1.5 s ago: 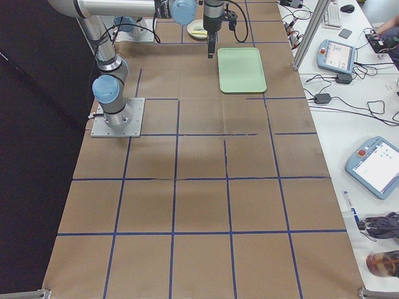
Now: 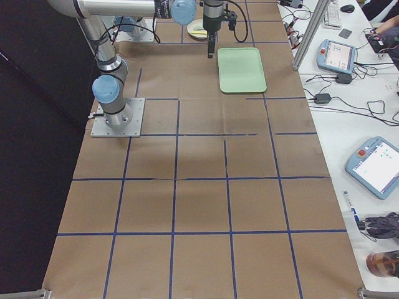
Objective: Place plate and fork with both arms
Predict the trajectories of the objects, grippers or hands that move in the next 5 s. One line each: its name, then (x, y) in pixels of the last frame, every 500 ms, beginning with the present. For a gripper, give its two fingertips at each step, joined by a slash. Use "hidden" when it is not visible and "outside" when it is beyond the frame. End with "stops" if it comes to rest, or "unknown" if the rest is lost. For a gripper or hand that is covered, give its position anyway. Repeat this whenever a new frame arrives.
robot's left gripper: outside/(202, 6) outside/(203, 5) outside/(206, 7) (208, 4)/(207, 10) (206, 12)/(205, 17) (204, 16)/(203, 21) (203, 16)/(202, 21) (203, 16)/(202, 21) (202, 19)/(201, 23) stops

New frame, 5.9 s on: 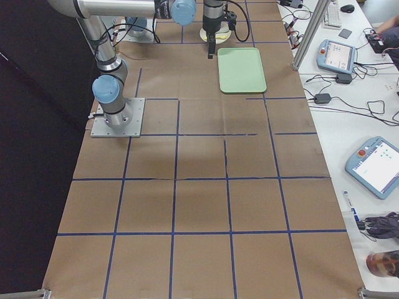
cream round plate: (215, 34) (225, 45) (235, 56) (243, 64) stops
yellow plastic fork: (215, 37) (225, 48) (235, 60) (243, 69) stops
pale green spoon: (217, 32) (227, 44) (237, 55) (245, 63) stops
robot's left gripper: (214, 24)/(214, 24) (224, 35)/(224, 35) (234, 50)/(234, 50) (242, 55)/(242, 55) (242, 54)/(242, 56) (236, 39)/(237, 44) (221, 8)/(221, 16) outside outside outside outside
robot's right gripper: (209, 46)/(210, 58) (209, 46)/(210, 58) (209, 46)/(210, 58) (209, 46)/(210, 58) (209, 46)/(210, 58) (209, 46)/(210, 58) (210, 45)/(211, 57) (212, 44)/(212, 57) (221, 43)/(222, 56) (234, 40)/(235, 51) (240, 44)/(241, 55)

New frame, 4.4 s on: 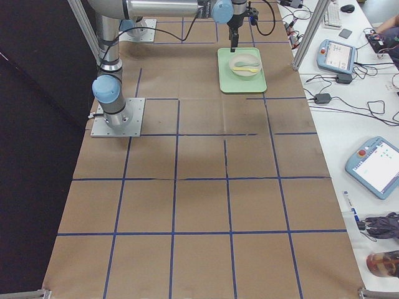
robot's right gripper: (231, 40)/(232, 52) (239, 42)/(240, 52) (243, 50)/(243, 60) (245, 59)/(245, 67) (244, 64)/(244, 70) (243, 66)/(244, 72) (243, 67)/(244, 72) (244, 69)/(244, 72) (246, 68)/(246, 70) (246, 62)/(246, 64) (244, 64)/(245, 66)

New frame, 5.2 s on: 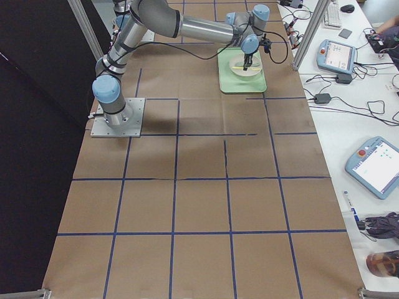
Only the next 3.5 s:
yellow plastic fork: (246, 68) (246, 75) (246, 81) (246, 86) stops
robot's right gripper: (244, 68)/(245, 70) (243, 79)/(243, 80) (244, 83)/(244, 85) (245, 79)/(245, 85) (243, 67)/(245, 78) (231, 58)/(233, 69) (213, 49)/(213, 61) (210, 47)/(210, 60)

